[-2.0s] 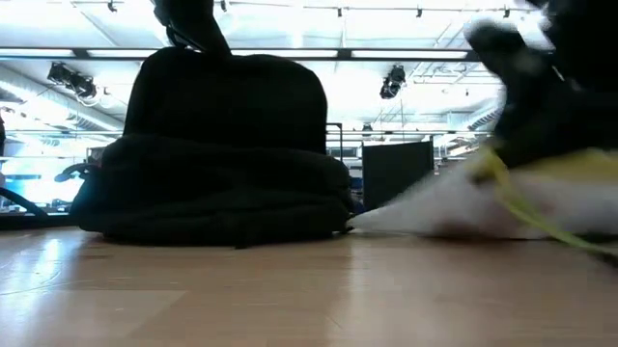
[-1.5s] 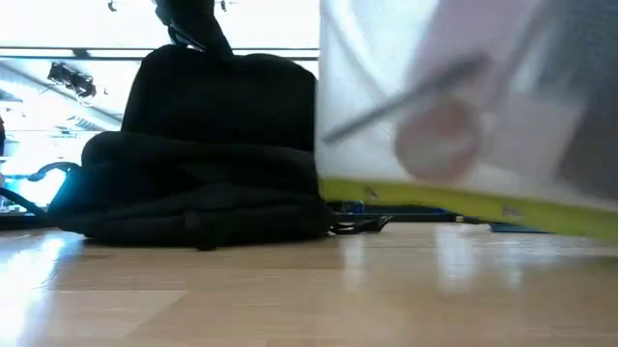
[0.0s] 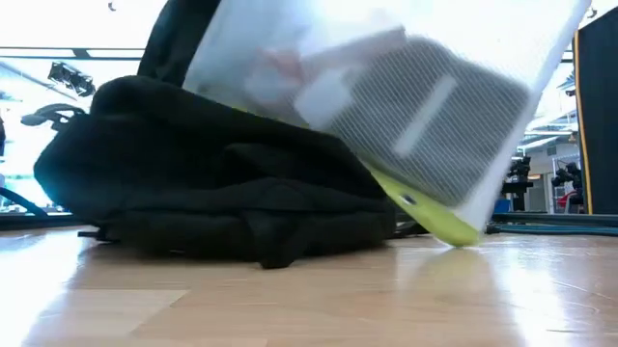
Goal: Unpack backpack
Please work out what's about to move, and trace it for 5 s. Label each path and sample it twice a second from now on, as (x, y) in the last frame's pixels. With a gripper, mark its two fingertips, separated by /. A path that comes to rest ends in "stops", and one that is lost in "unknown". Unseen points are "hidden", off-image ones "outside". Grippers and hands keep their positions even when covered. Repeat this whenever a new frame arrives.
black backpack: (210, 159) (210, 167) (210, 175) (210, 175) (210, 177) (210, 178) (210, 176) (210, 175) (216, 157) (222, 149) (226, 156)
white mesh pouch with yellow trim: (391, 87) (389, 117) (386, 147) (386, 146) (386, 146) (386, 145) (385, 143) (385, 142) (371, 121) (374, 120) (393, 141)
robot's left gripper: outside outside (202, 44)/(202, 44) (156, 71)/(155, 71) (158, 87)/(155, 74) (192, 124)/(201, 122) (170, 116)/(177, 112) (201, 139)/(203, 135) (252, 49)/(252, 49) (262, 21)/(262, 21) (262, 36)/(262, 36)
robot's right gripper: outside (264, 61)/(264, 61) (269, 71)/(269, 71) (270, 70)/(270, 70) (272, 71)/(272, 71) (271, 68)/(271, 68) (272, 69)/(272, 69) (270, 66)/(270, 66) (257, 33)/(257, 33) (233, 61)/(233, 61) (249, 41)/(248, 41)

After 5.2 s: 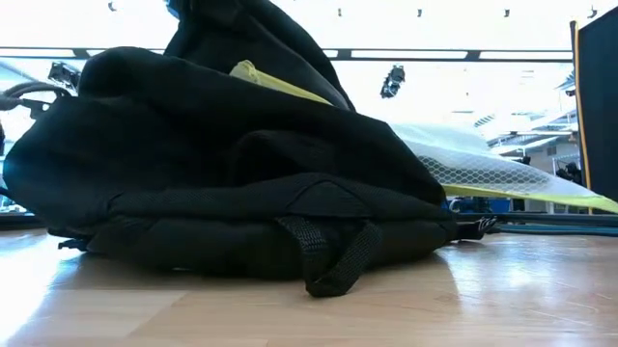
black backpack: (227, 159) (227, 159) (227, 159) (198, 159) (222, 162) (222, 162) (222, 162) (216, 162) (205, 162) (222, 143) (224, 149)
white mesh pouch with yellow trim: (401, 149) (401, 150) (401, 151) (352, 147) (415, 143) (417, 143) (416, 143) (410, 127) (401, 101) (323, 48) (309, 63)
robot's left gripper: (262, 38)/(262, 38) (261, 40)/(261, 40) (261, 40)/(261, 40) (265, 32)/(265, 32) (267, 26)/(267, 26) (265, 29)/(265, 29) (265, 30)/(265, 30) (264, 32)/(264, 32) (268, 40)/(268, 40) (280, 15)/(280, 15) (286, 2)/(286, 2)
robot's right gripper: outside (474, 66)/(447, 71) (545, 163)/(533, 158) (455, 141)/(454, 141) (424, 103)/(421, 103) (616, 98)/(564, 92) outside/(534, 128) (479, 197)/(456, 148) (428, 121)/(427, 117) outside outside

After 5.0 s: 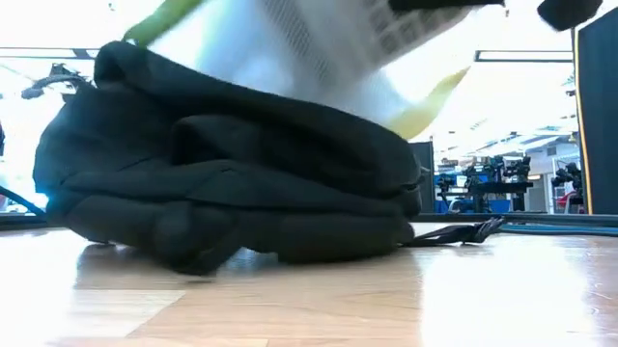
black backpack: (224, 149) (231, 147) (214, 145) (214, 146) (196, 149) (191, 149) (191, 151) (201, 156) (164, 154) (174, 154) (174, 156)
white mesh pouch with yellow trim: (309, 63) (308, 70) (299, 69) (299, 74) (284, 77) (278, 75) (275, 77) (280, 87) (217, 87) (212, 92) (212, 92)
robot's left gripper: (286, 2)/(286, 2) (287, 2)/(287, 2) (295, 9)/(295, 9) outside outside outside (237, 120)/(226, 128) (234, 161)/(229, 170) (328, 0)/(328, 0) outside (199, 63)/(187, 64)
robot's right gripper: outside (379, 14)/(379, 12) (339, 76)/(340, 74) (337, 70)/(338, 68) (334, 74)/(334, 72) (331, 71)/(332, 70) (319, 57)/(319, 55) (318, 72)/(318, 71) (294, 72)/(293, 72) (299, 99)/(298, 99) (298, 99)/(297, 98)

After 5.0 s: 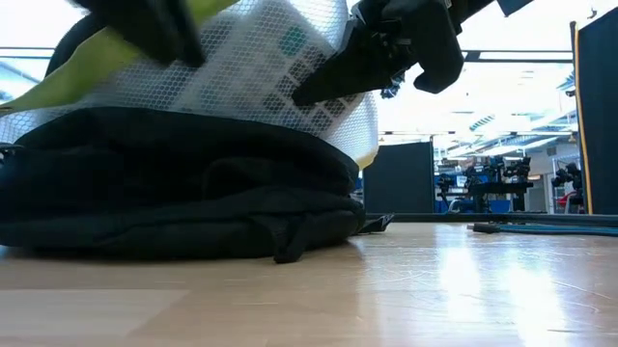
black backpack: (174, 156) (174, 157) (177, 159) (190, 160) (201, 164) (212, 169) (195, 155) (209, 129) (231, 104) (237, 102) (230, 115)
white mesh pouch with yellow trim: (212, 92) (212, 92) (214, 94) (226, 96) (248, 101) (270, 106) (274, 96) hidden hidden hidden hidden
robot's left gripper: (199, 63)/(187, 64) (148, 109)/(139, 120) (157, 135)/(145, 163) (171, 98)/(161, 127) (166, 172)/(148, 212) (181, 204)/(180, 214) (190, 160)/(190, 160) (209, 65)/(209, 65) outside outside outside
robot's right gripper: (298, 99)/(297, 98) (298, 98)/(297, 97) (298, 97)/(297, 97) (296, 96)/(295, 95) (299, 102)/(299, 102) (303, 111)/(302, 110) (330, 133)/(328, 132) (311, 64)/(309, 64) (310, 120)/(310, 119) (324, 79)/(321, 79) (318, 155)/(318, 154)

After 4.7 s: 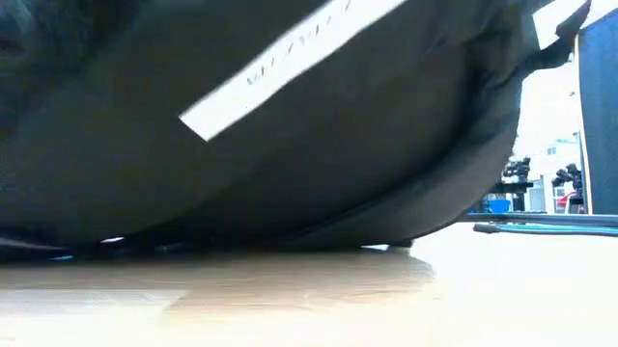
black backpack: (237, 106) (225, 121) (214, 136) (208, 145) (208, 147) (200, 151) (198, 152) (194, 149) (188, 145) (261, 125) (249, 127)
white mesh pouch with yellow trim: hidden hidden hidden (299, 87) (299, 87) (296, 85) (295, 83) (286, 85) (275, 87) (309, 72) hidden
robot's left gripper: outside outside outside outside outside outside outside (156, 40)/(153, 26) (250, 56)/(250, 56) outside outside
robot's right gripper: (327, 120)/(326, 119) (319, 161)/(318, 160) (324, 158)/(323, 157) (324, 152)/(322, 151) (323, 151)/(322, 150) (318, 145)/(317, 144) (318, 144)/(317, 143) (316, 141)/(315, 140) (313, 131)/(313, 130) (348, 74)/(348, 73) (352, 71)/(352, 69)

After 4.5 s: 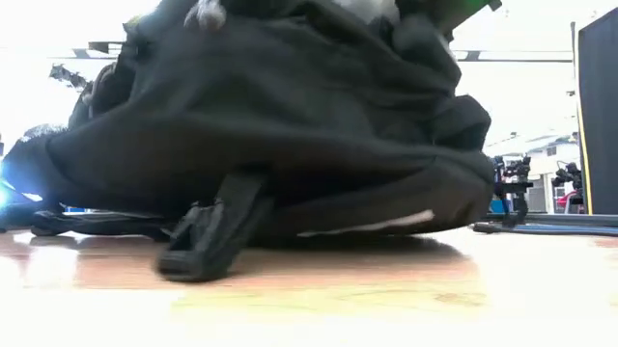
black backpack: (261, 125) (249, 127) (238, 129) (227, 130) (234, 132) (241, 134) (246, 135) (249, 131) (265, 109) (280, 87) (267, 105)
robot's right gripper: (348, 74)/(348, 73) (352, 71)/(352, 69) (337, 66)/(337, 65) (299, 153)/(298, 148) (439, 43)/(385, 55) (506, 148)/(441, 147) (563, 68)/(473, 85) (473, 170)/(418, 156) (421, 93)/(420, 92) outside outside

